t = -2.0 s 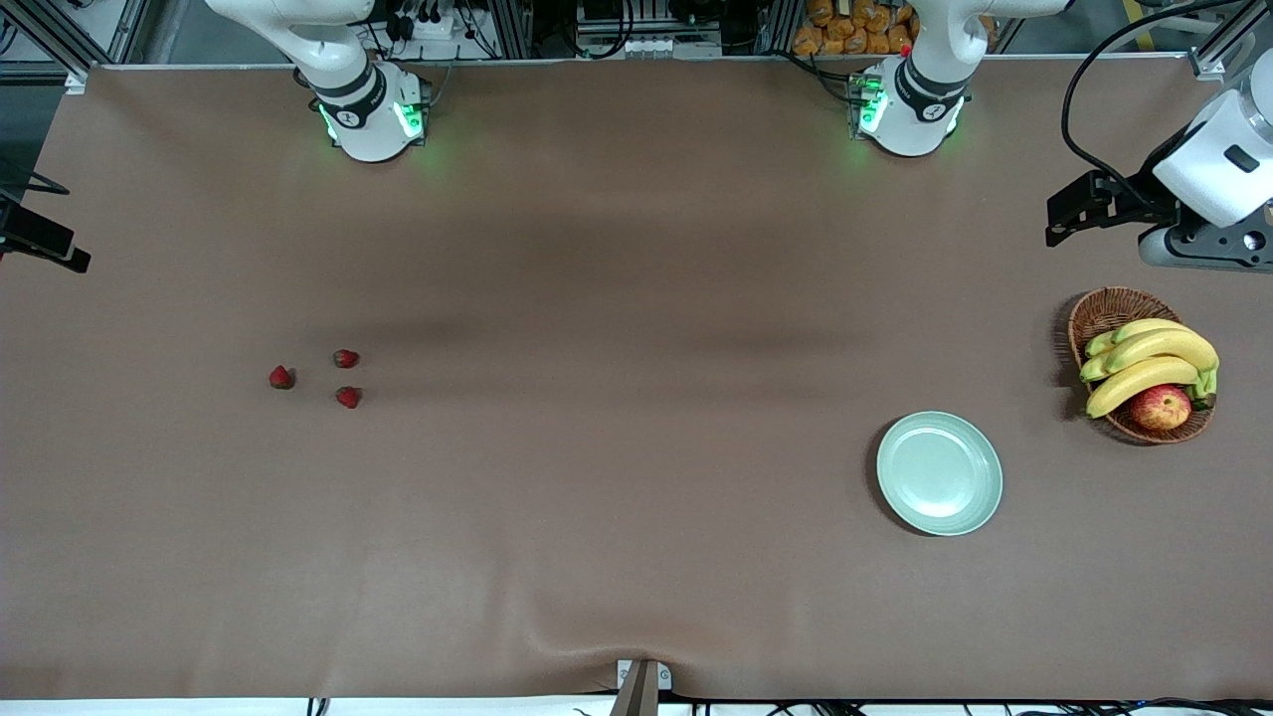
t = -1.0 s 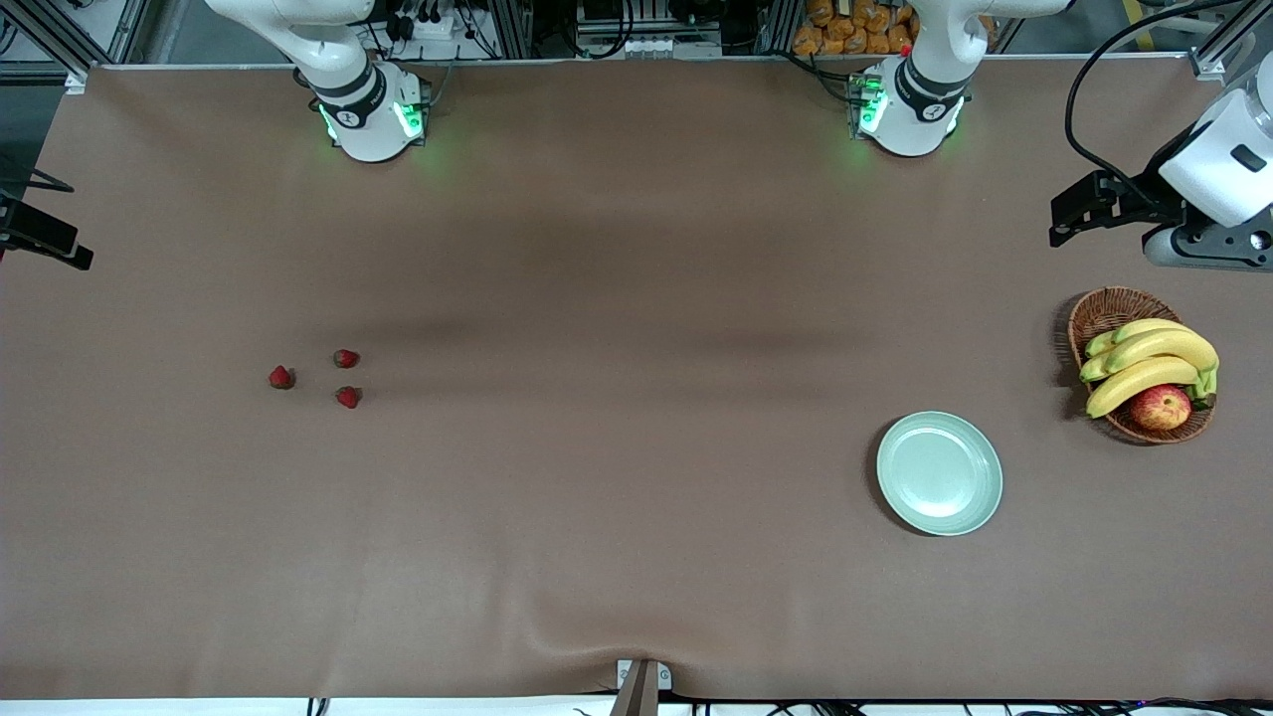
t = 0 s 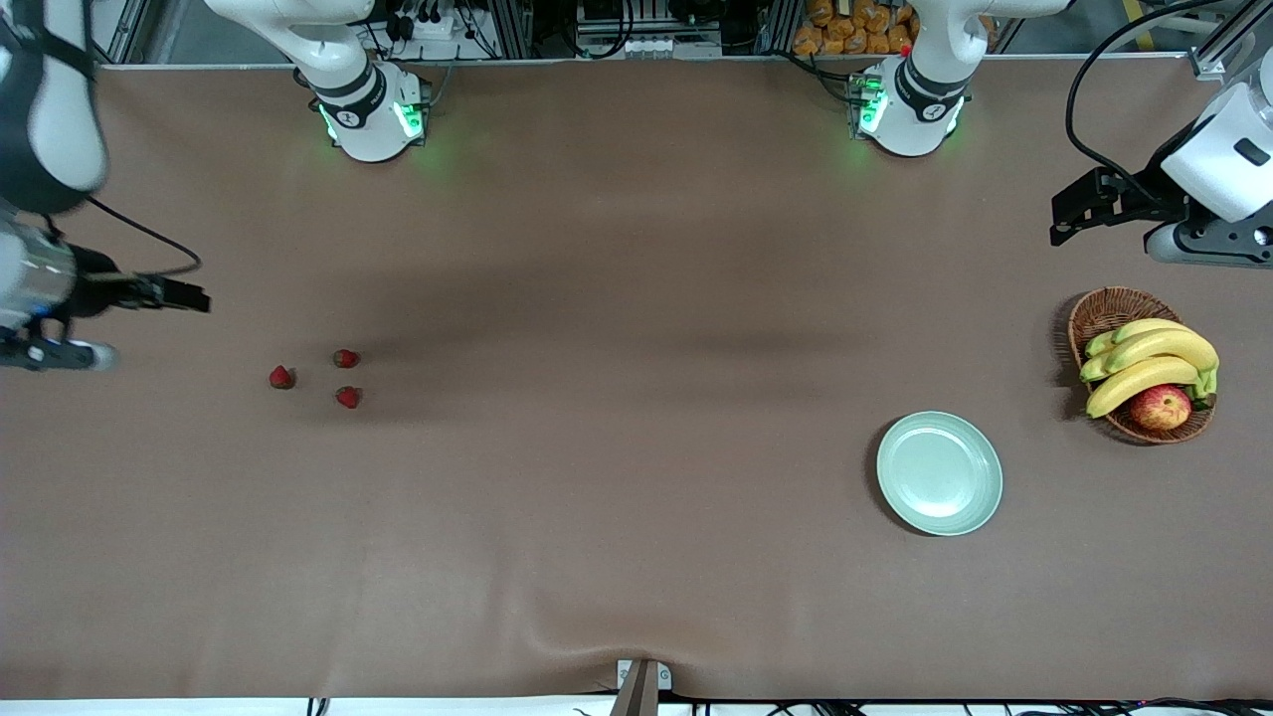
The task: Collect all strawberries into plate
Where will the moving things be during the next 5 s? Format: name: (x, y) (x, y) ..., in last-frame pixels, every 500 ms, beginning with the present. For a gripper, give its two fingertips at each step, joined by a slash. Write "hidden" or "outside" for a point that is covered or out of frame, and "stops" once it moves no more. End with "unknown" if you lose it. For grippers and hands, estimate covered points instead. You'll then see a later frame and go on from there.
robot's left gripper: (1055, 240)/(1141, 246) (1056, 240)/(1142, 246) (1059, 241)/(1145, 247) (1059, 242)/(1145, 247) (1058, 242)/(1143, 247) (1057, 242)/(1143, 247) (1057, 242)/(1143, 247) (1057, 242)/(1143, 247) (1052, 241)/(1138, 248) (1033, 247)/(1119, 256) (899, 332)/(969, 350)
robot's right gripper: (142, 302)/(207, 305) (217, 344)/(272, 347) (243, 361)/(292, 366) (255, 367)/(303, 372) (260, 366)/(308, 370) (264, 373)/(304, 376) (276, 372)/(296, 373) (255, 399)/(272, 399) (368, 412)/(386, 408) (523, 371)/(540, 370) (593, 351)/(609, 351)

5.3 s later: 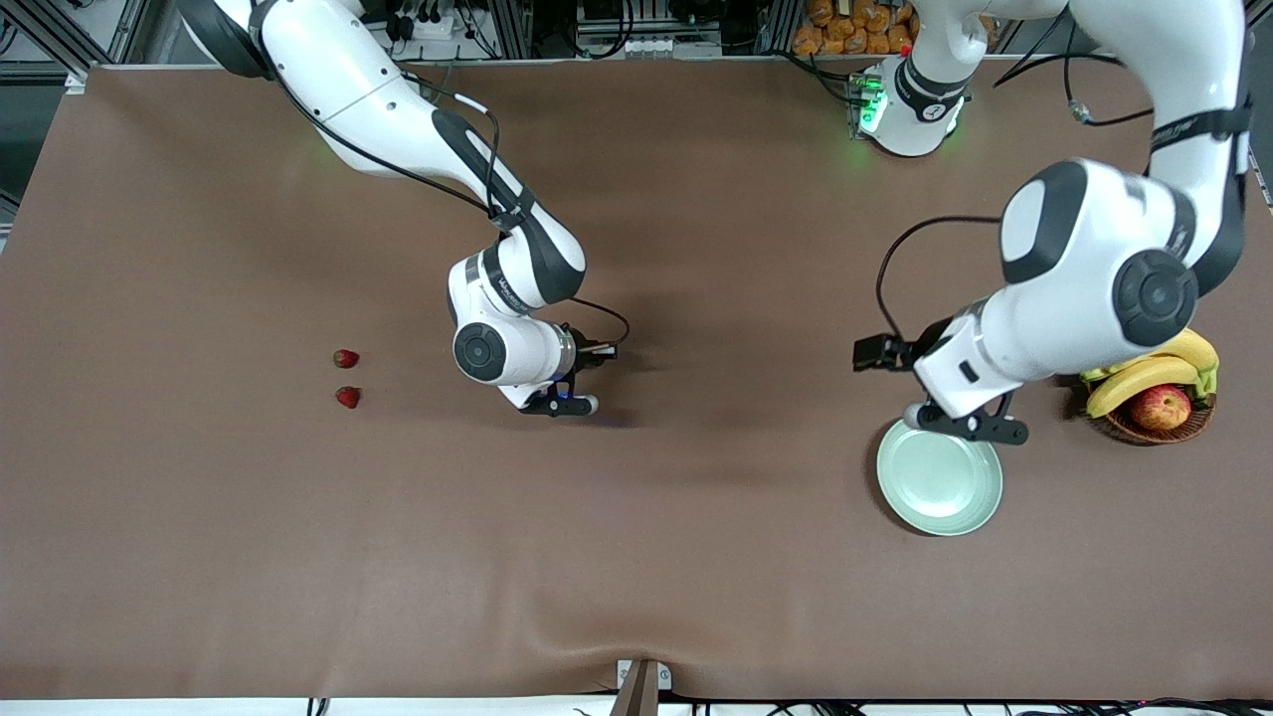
red strawberry: (348, 398) (348, 398) (348, 398) hidden (348, 398) (348, 398) (348, 398) (348, 398) (348, 399) (343, 407) (391, 426)
robot's left gripper: (858, 366)/(920, 378) (761, 385)/(820, 388) (657, 392)/(711, 390) (597, 372)/(650, 377) (582, 363)/(632, 371) (577, 358)/(626, 366) (583, 359)/(622, 365) (600, 358)/(618, 359) (627, 368)/(645, 368) (764, 438)/(782, 430) (920, 475)/(936, 461)
robot's right gripper: (592, 350)/(609, 350) (567, 364)/(607, 365) (468, 387)/(516, 394) (352, 388)/(404, 391) (294, 403)/(343, 397) (296, 404)/(343, 395) (315, 395)/(360, 386) (325, 393)/(363, 385) (336, 392)/(357, 388) (335, 399)/(351, 396) (364, 425)/(380, 421)

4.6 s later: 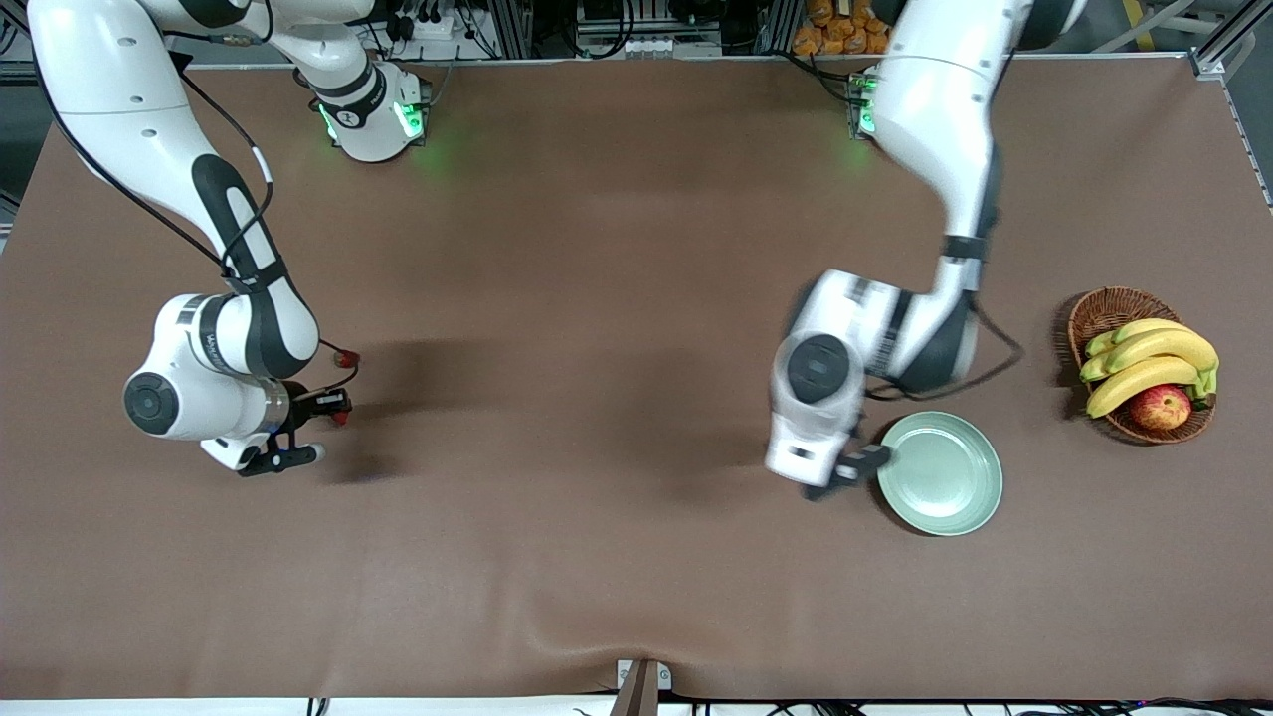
red strawberry: hidden hidden (961, 471) hidden (935, 471) stops
red strawberry: (338, 416) (410, 430) (539, 386) (590, 354) (602, 355) (603, 356) hidden hidden hidden hidden hidden
robot's left gripper: (806, 451)/(824, 441) (951, 476)/(966, 462) (956, 487)/(971, 474) (919, 493)/(950, 467) (821, 471)/(872, 445) (740, 435)/(793, 417) (626, 372)/(677, 356) (576, 350)/(625, 338) (576, 356)/(625, 346) (593, 356)/(615, 352) (634, 405)/(651, 399)
robot's right gripper: (331, 409)/(347, 405) (400, 423)/(415, 419) (535, 377)/(550, 376) (588, 341)/(603, 339) (594, 348)/(614, 345) (525, 388)/(572, 387) (382, 391)/(431, 396) (306, 385)/(355, 383) (299, 368)/(346, 365) (310, 359)/(354, 356) (319, 360)/(357, 358)

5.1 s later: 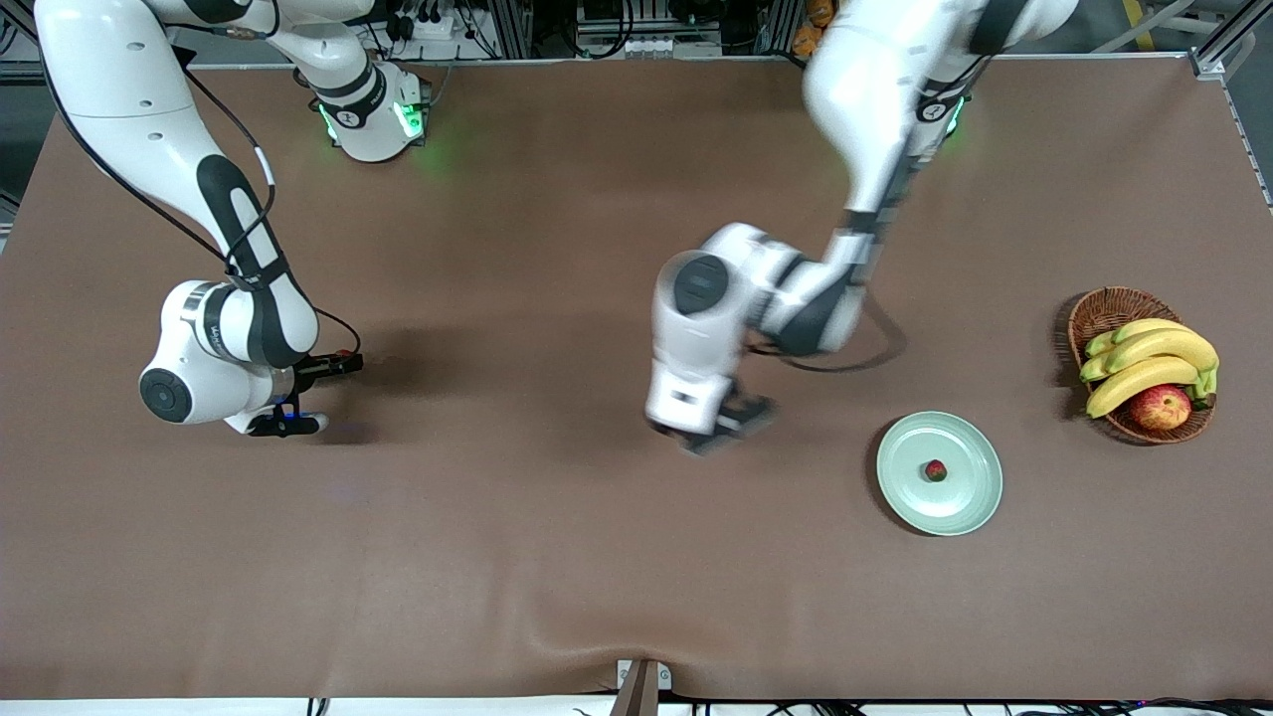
red strawberry: (346, 360) (346, 360) (346, 360) hidden (507, 372) (549, 366) (589, 370) (602, 374) (604, 375) (605, 376) hidden
robot's left gripper: (683, 432)/(699, 423) (871, 474)/(883, 458) (901, 478)/(910, 462) (904, 488)/(928, 451) (911, 496)/(949, 456) (875, 490)/(920, 456) (756, 450)/(806, 425) (683, 431)/(729, 401) (632, 418)/(663, 378) (607, 412)/(624, 367) (608, 407)/(621, 362)
robot's right gripper: (321, 361)/(359, 359) (329, 360)/(356, 358) (336, 359)/(351, 358) (329, 385)/(344, 383) (447, 377)/(463, 380) (547, 360)/(561, 364) (589, 360)/(604, 363) (567, 374)/(605, 384) (432, 387)/(481, 398) (222, 298)/(285, 308) (64, 243)/(135, 245)

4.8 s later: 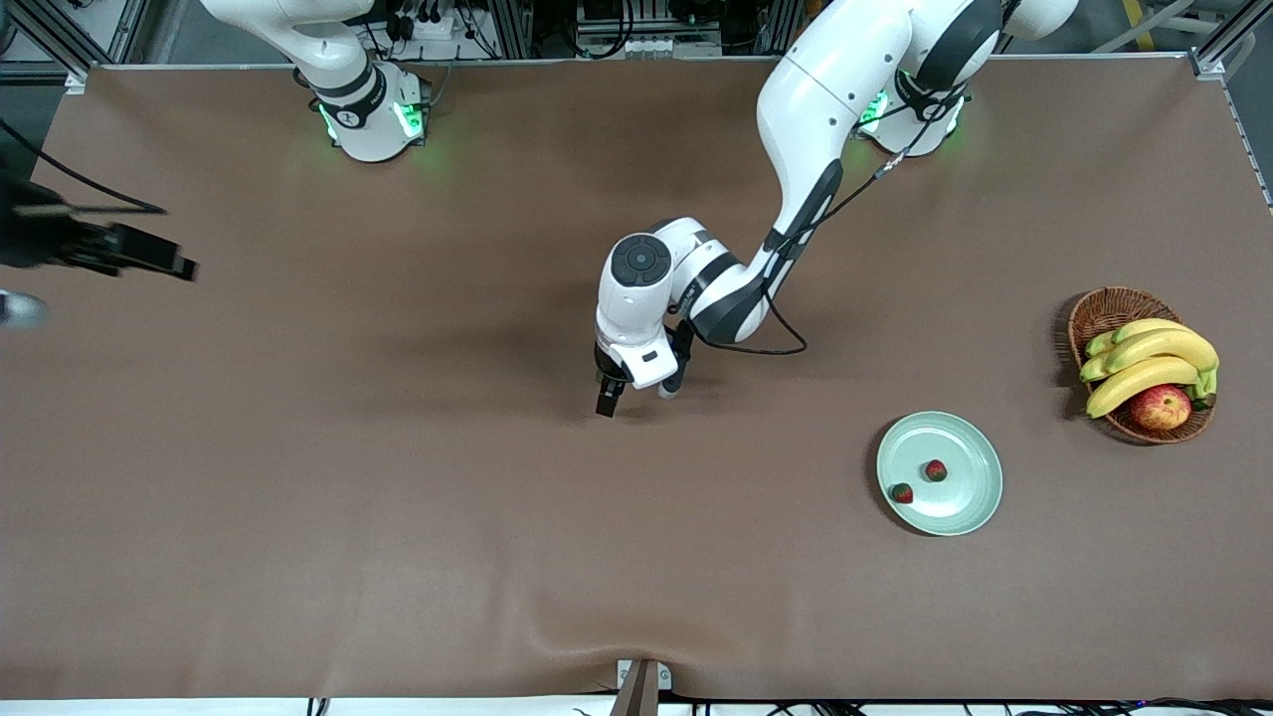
robot's left gripper: (607, 409)/(621, 364) (606, 404)/(620, 359) (601, 397)/(616, 358) (606, 398)/(612, 383) (752, 508)/(752, 490) (923, 553)/(919, 534) (933, 536)/(928, 509) (946, 539)/(954, 483) (1000, 508)/(1036, 458) (1016, 428)/(1072, 391) (1027, 350)/(1099, 331)
robot's right gripper: (123, 268)/(191, 271) (12, 222)/(96, 222) outside/(86, 204) (3, 210)/(88, 209) (6, 214)/(91, 212) (17, 217)/(102, 214) (23, 224)/(108, 221) stops

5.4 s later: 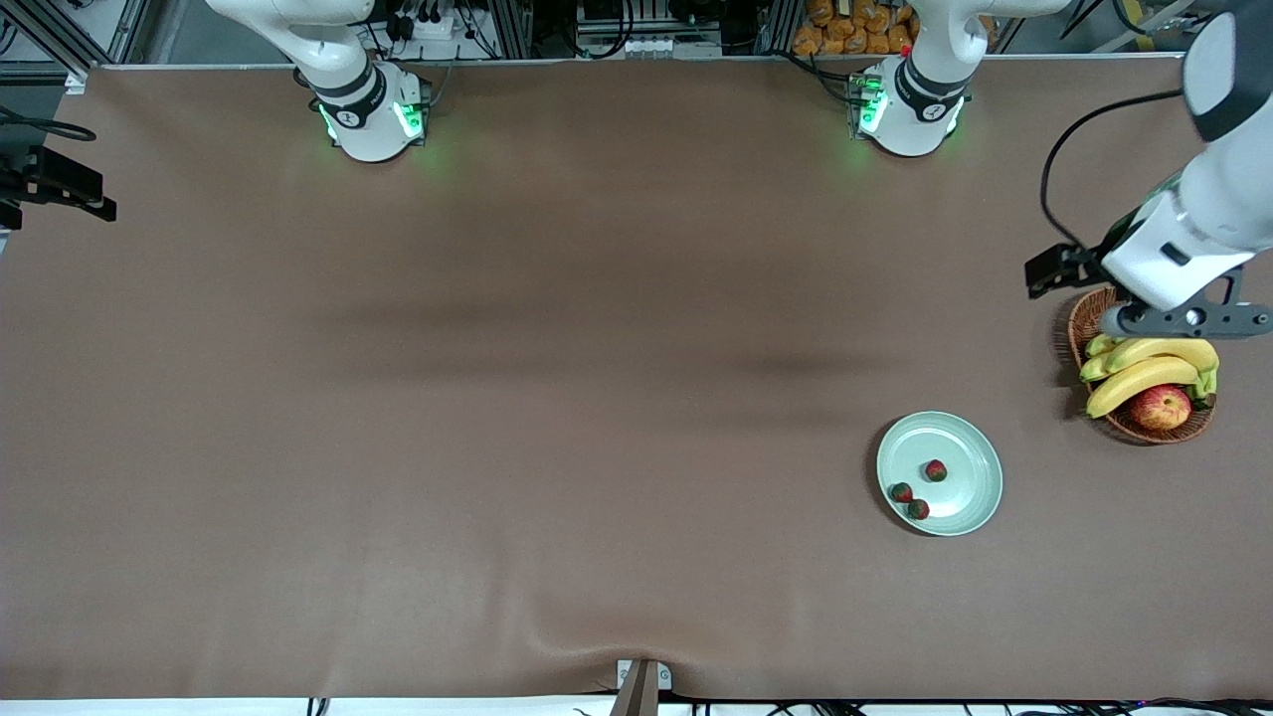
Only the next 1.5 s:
robot's left gripper: (1035, 292)/(1115, 293) (1064, 275)/(1150, 280) (1067, 254)/(1153, 261) (1061, 253)/(1149, 260)

